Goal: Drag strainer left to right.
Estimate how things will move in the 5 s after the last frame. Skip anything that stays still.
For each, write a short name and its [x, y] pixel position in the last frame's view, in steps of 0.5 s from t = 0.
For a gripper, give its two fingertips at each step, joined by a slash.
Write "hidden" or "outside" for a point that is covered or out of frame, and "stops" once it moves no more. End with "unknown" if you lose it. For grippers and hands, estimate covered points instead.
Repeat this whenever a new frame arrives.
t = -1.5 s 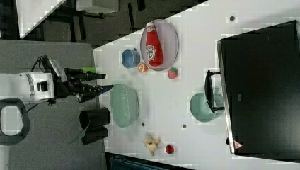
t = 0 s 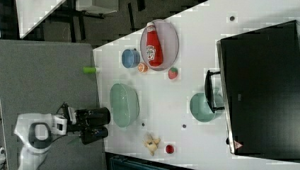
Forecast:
green oval strainer: [124, 105] [124, 105] [125, 106] [127, 106] [130, 105] [134, 105] [147, 103] [158, 101] [166, 100] [172, 100] [176, 100]
black robot gripper: [104, 113]/[104, 130] [108, 110]/[111, 126] [123, 103]/[126, 121] [131, 99]/[133, 119] [134, 98]/[136, 117] [138, 96]/[140, 116] [155, 92]/[157, 113] [168, 90]/[169, 111] [175, 88]/[176, 111] [169, 88]/[172, 111] [151, 90]/[157, 112]

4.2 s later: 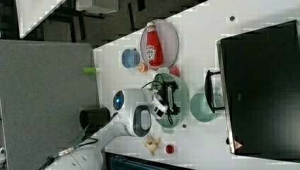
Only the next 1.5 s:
green oval strainer: [170, 100] [174, 100] [177, 100] [180, 100]
black robot gripper: [178, 87]/[180, 110] [160, 89]/[165, 111] [143, 91]/[150, 113] [133, 93]/[142, 113]

